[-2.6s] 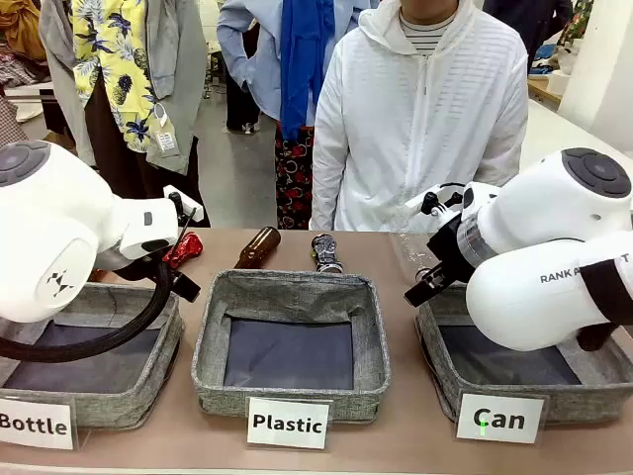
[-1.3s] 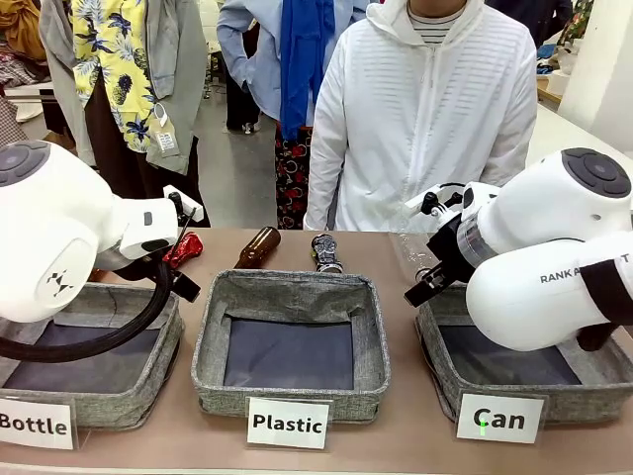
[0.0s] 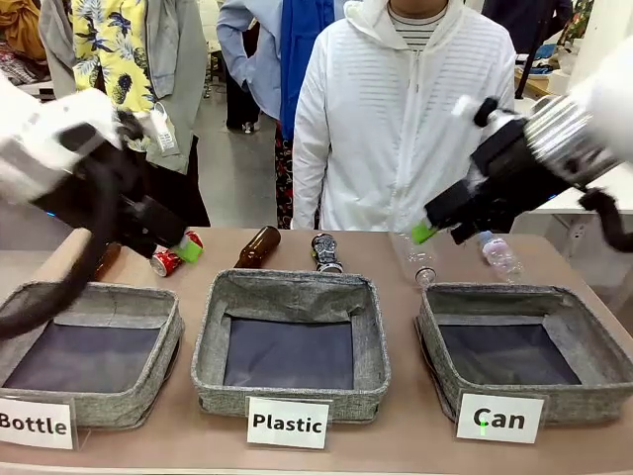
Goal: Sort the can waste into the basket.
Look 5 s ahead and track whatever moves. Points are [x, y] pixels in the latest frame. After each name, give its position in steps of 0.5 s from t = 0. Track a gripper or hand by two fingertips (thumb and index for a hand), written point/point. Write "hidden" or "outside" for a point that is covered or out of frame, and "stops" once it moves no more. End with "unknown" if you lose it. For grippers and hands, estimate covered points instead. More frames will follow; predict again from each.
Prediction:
brown glass bottle: [101, 254] [101, 254] [101, 254] [101, 254] [101, 254] [102, 254] [100, 268] [97, 285] [94, 302] [92, 319] [89, 336]
hand on the left: outside [320, 201]/[315, 213] [285, 150]/[270, 160] [202, 203]/[156, 196] [143, 245]/[96, 235] [129, 254]/[95, 241] [145, 244]/[117, 233] [169, 229]/[145, 221] [193, 214]/[173, 210] [217, 199]/[200, 198] [241, 184]/[228, 186]
robot's left gripper: [196, 259]/[157, 253] [12, 192]/[15, 221] outside outside outside outside outside outside outside outside outside
robot's right gripper: [451, 240]/[414, 235] [600, 190]/[602, 140] outside outside outside [498, 219]/[455, 199] [480, 225]/[435, 210] [433, 227]/[390, 217] [400, 229]/[359, 222] [402, 228]/[361, 221] [402, 235]/[361, 228]

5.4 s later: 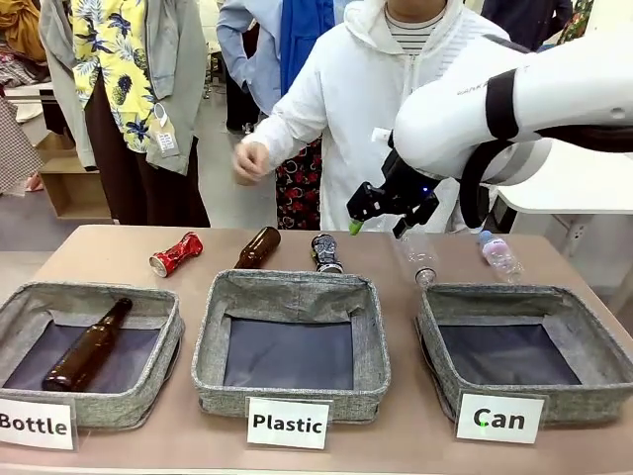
dented black can: [326, 255] [326, 255] [326, 255] [326, 255] [326, 255] [333, 256] [334, 245] [327, 216] [292, 207] [389, 264] hidden
small plastic bottle with pink label: [500, 256] [500, 256] [500, 256] [500, 256] [500, 256] [500, 256] [499, 254] [496, 249] [459, 206] hidden hidden
hand on the right: outside outside outside outside outside [474, 237]/[520, 249] [472, 260]/[516, 263] [477, 253]/[511, 254] [441, 208]/[476, 218] [374, 229]/[401, 243] [337, 272]/[366, 293]
robot's right gripper: [393, 237]/[352, 232] [369, 238]/[329, 237] [359, 239]/[320, 238] [354, 245]/[317, 247] [352, 257]/[319, 259] [334, 266]/[333, 266] [340, 266]/[325, 268] [331, 225]/[315, 228] [299, 196]/[283, 209] [372, 279]/[381, 292] outside

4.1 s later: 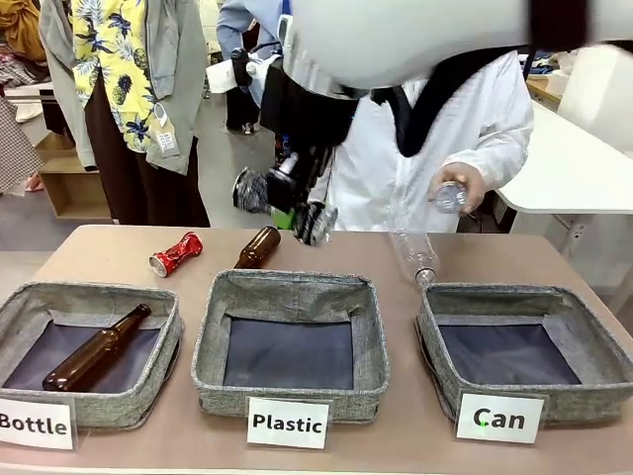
dented black can: [284, 207] [415, 278] hidden hidden hidden hidden [606, 218] [569, 273] [566, 306] [520, 354] [489, 336]
small plastic bottle with pink label: [450, 196] hidden hidden [321, 354] [301, 344] [303, 346] [312, 354] stops
hand on the left: outside outside outside outside outside outside outside outside outside [328, 230]/[319, 239] [318, 195]/[311, 200]
hand on the right: [431, 197]/[468, 209] [360, 237]/[384, 251] [331, 281]/[361, 304] [325, 297]/[358, 325] [401, 215]/[422, 235] [439, 201]/[443, 209] outside outside outside outside outside
robot's right gripper: [296, 214]/[283, 228] [420, 279]/[434, 292] outside outside outside outside [612, 229]/[587, 228] [555, 276]/[551, 286] [571, 289]/[588, 307] [572, 280]/[597, 307] [559, 267]/[562, 284]

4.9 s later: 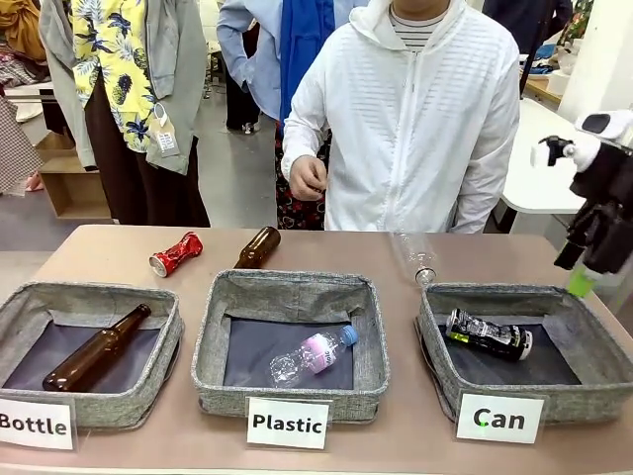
brown glass bottle: [95, 351] [95, 351] [95, 351] [95, 351] [95, 351] [95, 351] [93, 351] [79, 351] [76, 351] [85, 350] [83, 350]
brown glass bottle: [255, 251] [255, 251] [255, 251] [251, 224] [204, 201] [136, 274] [126, 332] [119, 347] [119, 348] [136, 348] [135, 348]
hand on the left: [325, 184]/[321, 190] [290, 238]/[269, 238] [274, 259]/[249, 257] [272, 227]/[241, 223] [232, 206]/[193, 192] [173, 270]/[117, 274] [160, 319]/[111, 327] [158, 317]/[110, 326] [215, 211]/[189, 219] [298, 173]/[295, 182] [314, 230]/[303, 235]
robot's left gripper: outside outside outside outside outside outside outside outside [11, 242]/[8, 266] [73, 241]/[49, 260] [121, 148]/[85, 178]
robot's right gripper: [562, 270]/[575, 295] [565, 247]/[538, 224] [581, 249]/[551, 196] [571, 248]/[538, 201] stops

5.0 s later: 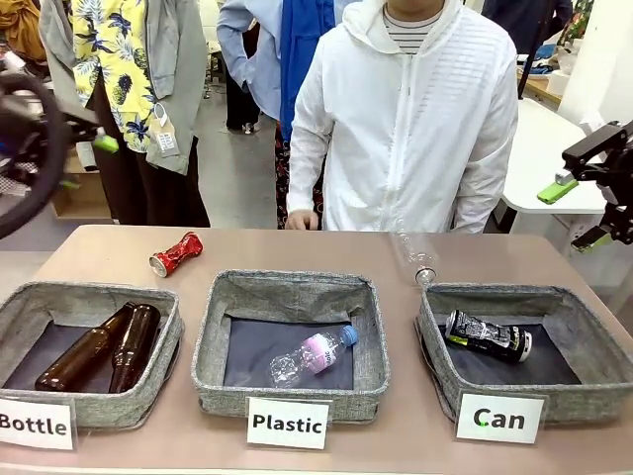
crushed red can: [176, 254] [176, 254] [176, 254] [176, 254] [176, 254] [177, 254] [178, 254] [150, 233] [122, 211] [105, 198] [106, 199]
large clear plastic bottle: [413, 251] [413, 251] [413, 251] [413, 251] [413, 251] [413, 251] [415, 251] [367, 238] [319, 224] [270, 251] [240, 316]
hand on the left: [314, 230]/[303, 235] outside outside [346, 220]/[340, 231] [404, 199]/[402, 213] [428, 228]/[427, 242] [431, 236]/[425, 248] [392, 229]/[363, 230] [354, 223]/[301, 212] [313, 253]/[254, 231] [284, 311]/[233, 289]
robot's left gripper: [121, 148]/[85, 178] [171, 204]/[131, 208] [158, 230]/[117, 230] [173, 241]/[137, 237] [184, 250]/[158, 236] [191, 261]/[170, 244] [185, 266]/[179, 261] [182, 261]/[176, 257] [135, 219]/[135, 219] [132, 218]/[132, 218] [128, 218]/[128, 218]

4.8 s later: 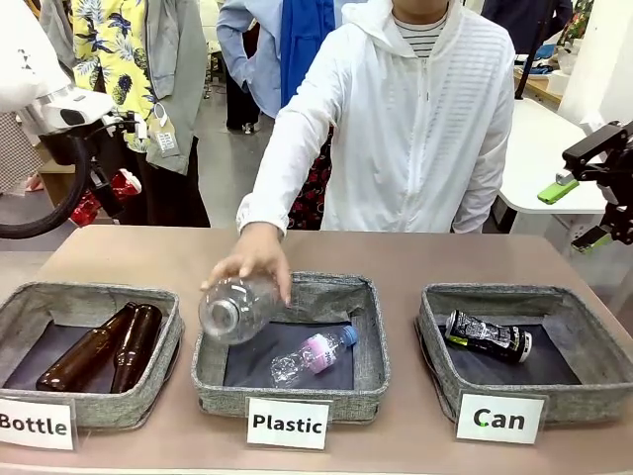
crushed red can: [105, 198] [107, 200] [142, 201] [152, 209] [193, 204] [368, 234] [542, 301] [541, 302] [566, 347] [565, 358] [564, 366]
large clear plastic bottle: [241, 304] [238, 335] [238, 342] stops
hand on the left: [287, 304]/[238, 277] [279, 322]/[226, 308] [291, 277]/[254, 282] [325, 185]/[311, 194] [341, 191]/[337, 198] outside outside outside outside outside outside
robot's left gripper: [132, 218]/[132, 218] [121, 221]/[121, 221] [162, 217]/[162, 217] [174, 234]/[174, 234] [193, 229]/[193, 229] [414, 250]/[414, 250] [563, 326]/[563, 326] [559, 338]/[552, 300] [560, 327]/[553, 288] [526, 299]/[523, 258] [389, 240]/[385, 202]
robot's right gripper: [574, 249]/[541, 202] [574, 249]/[541, 202] [574, 249]/[541, 202] [574, 249]/[541, 202] [599, 241]/[563, 196] outside outside outside outside outside outside

